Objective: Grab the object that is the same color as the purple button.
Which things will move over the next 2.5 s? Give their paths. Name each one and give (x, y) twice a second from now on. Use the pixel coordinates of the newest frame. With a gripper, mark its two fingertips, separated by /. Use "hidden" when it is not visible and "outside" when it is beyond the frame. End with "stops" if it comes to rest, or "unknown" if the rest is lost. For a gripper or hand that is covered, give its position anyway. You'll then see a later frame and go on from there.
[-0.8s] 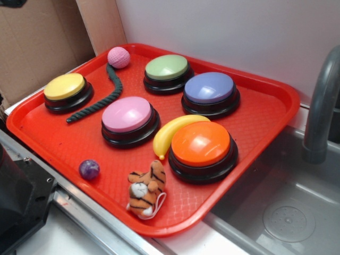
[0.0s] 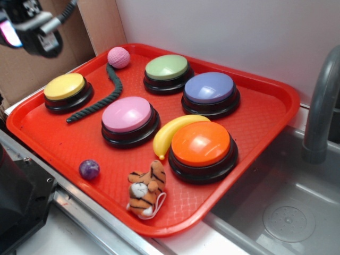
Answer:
purple marble ball: (89, 169) (89, 169) (89, 169) (89, 169) (85, 156) (81, 143)
robot's right gripper: (26, 47)/(52, 55) (75, 123)/(97, 137) (92, 167)/(110, 187) (93, 176)/(112, 197) (91, 179)/(105, 193) (82, 133)/(99, 144)

